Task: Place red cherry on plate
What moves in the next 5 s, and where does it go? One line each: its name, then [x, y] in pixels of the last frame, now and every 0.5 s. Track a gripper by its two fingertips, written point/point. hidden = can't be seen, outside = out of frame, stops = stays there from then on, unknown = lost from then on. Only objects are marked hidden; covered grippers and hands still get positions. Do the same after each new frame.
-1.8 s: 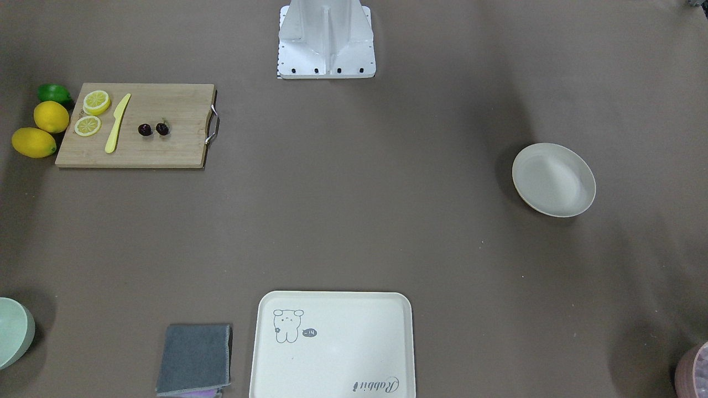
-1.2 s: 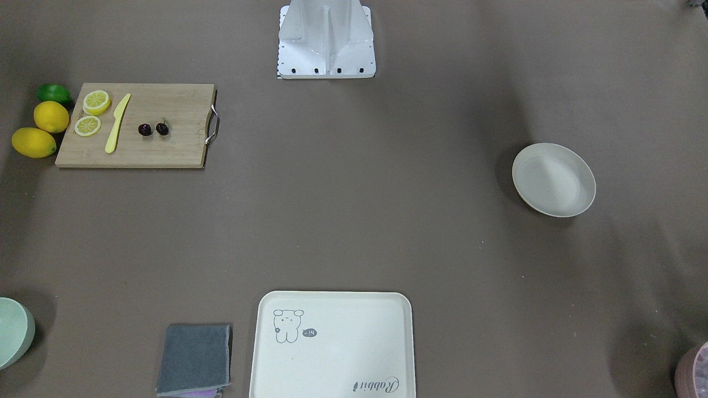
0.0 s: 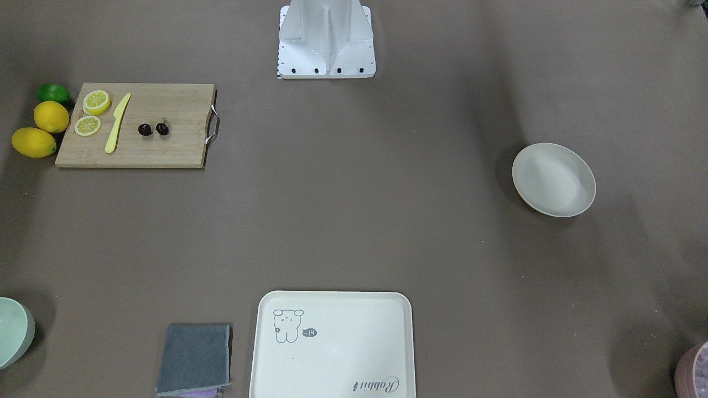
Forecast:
round cream plate: [553, 179] [553, 179] [553, 179] [553, 179] [553, 179] [553, 179] [553, 178] [551, 175] [550, 172] [546, 168] [538, 164]
robot's left gripper: outside outside outside outside/[701, 109] [678, 135]/[644, 137] [638, 154]/[603, 156] [608, 163]/[575, 163] [609, 168]/[579, 167] [593, 170]/[578, 170] [580, 165]/[577, 165] [578, 161]/[576, 161]

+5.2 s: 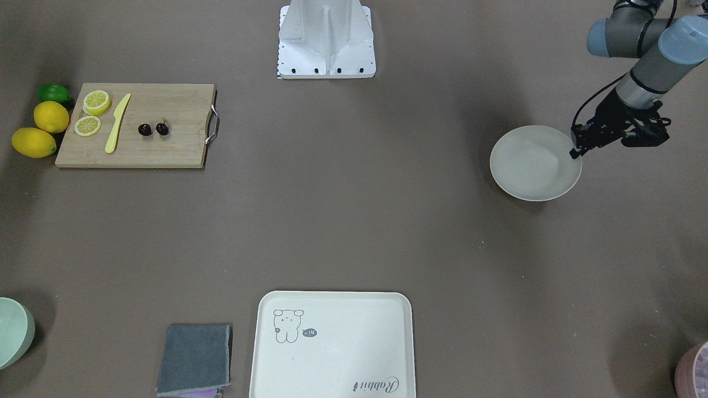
round cream plate: [535, 163] [514, 152] [455, 149] [399, 144] [364, 134] [332, 124] [331, 126] stops
robot's left gripper: [574, 156]/[572, 156] [557, 143]/[555, 143] [508, 144]/[507, 144] [431, 131]/[429, 131] [390, 114]/[388, 114] [372, 114]/[370, 115] [369, 118]/[367, 118] [371, 118]/[369, 119] [384, 116]/[360, 119] [399, 115]/[363, 117] [453, 123]/[415, 123]

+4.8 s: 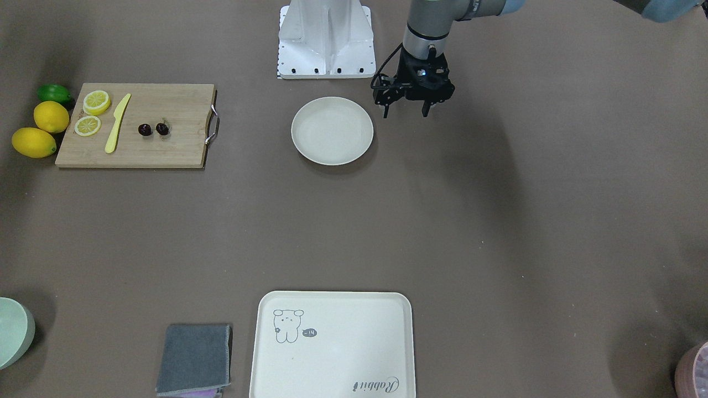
robot's left gripper: [423, 116]/[387, 116] [517, 131]/[479, 129] [626, 125]/[588, 120] [664, 120]/[625, 115] [672, 120]/[634, 116] [678, 119]/[640, 116] [685, 120]/[648, 119] stops
robot's right gripper: outside outside outside outside outside [59, 85]/[1, 90] [143, 85]/[93, 93] [166, 92]/[120, 98] [158, 128]/[118, 134] [166, 134]/[127, 138] [171, 128]/[133, 131]

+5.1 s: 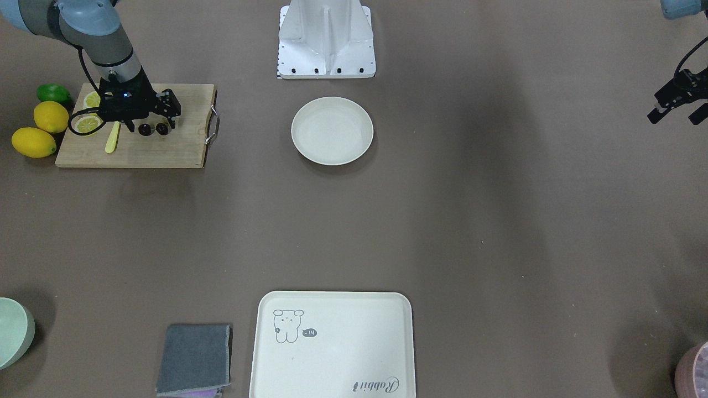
pair of dark red cherries: [154, 129] [153, 129] [151, 126] [146, 106] [140, 85] [147, 66] [179, 64] [233, 77] [271, 89] [300, 101] [329, 112]
robot's left gripper: [690, 122]/[652, 121] [692, 121]/[654, 119] [693, 121]/[654, 119] [693, 121]/[654, 120] [692, 122]/[654, 120] [693, 121]/[655, 120] [695, 120]/[657, 119] [698, 120]/[660, 119] [699, 121]/[661, 121] [700, 121]/[663, 121] [704, 117]/[668, 119]
robot's right gripper: [171, 127]/[133, 131] [165, 127]/[131, 131] [160, 130]/[141, 131] [164, 117]/[146, 120] [152, 88]/[133, 91] [158, 63]/[135, 65] [187, 74]/[163, 74] [243, 84]/[219, 84] [295, 94]/[275, 95] [321, 100]/[303, 101] [336, 115]/[320, 116]

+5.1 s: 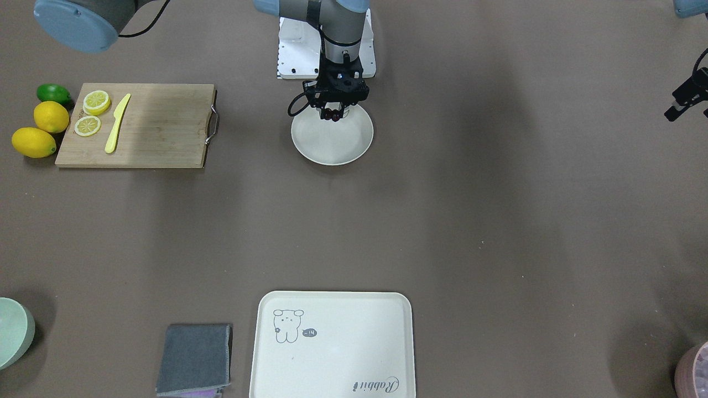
pair of dark red cherries: [332, 114] [332, 125] [333, 136] stops
robot's left gripper: [705, 117]/[669, 118] outside/[676, 115] outside/[676, 115] outside/[677, 115] outside/[677, 114] outside/[677, 115] outside/[691, 115] outside outside outside outside
robot's right gripper: [337, 117]/[321, 118] [339, 126]/[323, 127] [349, 122]/[318, 124] [348, 106]/[311, 110] [305, 97]/[262, 101] [211, 126]/[161, 132] [90, 141]/[29, 150] outside outside outside outside

